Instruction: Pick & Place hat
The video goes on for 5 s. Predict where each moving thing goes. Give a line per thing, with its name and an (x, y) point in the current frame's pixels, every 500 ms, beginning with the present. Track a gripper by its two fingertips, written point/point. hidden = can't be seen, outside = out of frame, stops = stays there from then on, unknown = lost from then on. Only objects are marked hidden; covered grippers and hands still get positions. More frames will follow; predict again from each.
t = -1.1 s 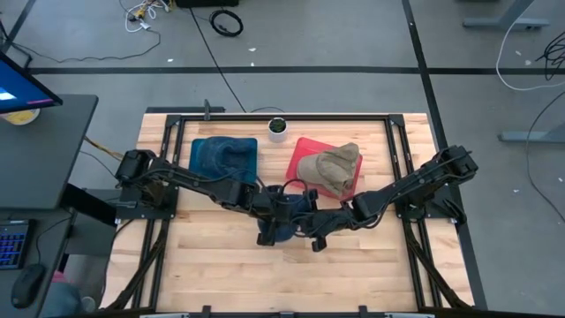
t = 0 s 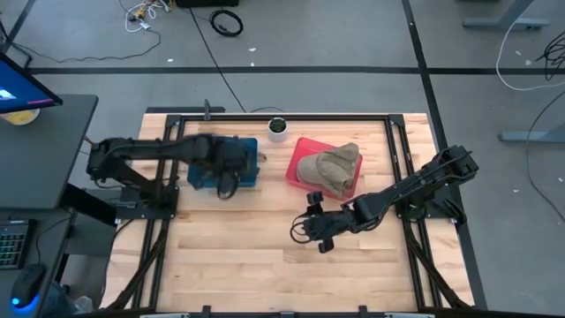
robot's left gripper: (226, 172)/(226, 173) (229, 170)/(228, 170) (226, 180)/(224, 181) (230, 177)/(227, 180) (227, 171)/(224, 180) (228, 156)/(230, 166) (217, 146)/(224, 153) (221, 140)/(229, 147) (233, 149)/(239, 158) (231, 165)/(235, 173) (225, 170)/(227, 180)
robot's right gripper: (302, 227)/(300, 216) (300, 214)/(299, 203) (301, 212)/(299, 201) (303, 212)/(301, 201) (302, 212)/(301, 201) (302, 212)/(301, 201) (302, 202)/(302, 191) (321, 176)/(321, 176) (344, 161)/(344, 161) (363, 160)/(363, 160) (361, 163)/(361, 162)

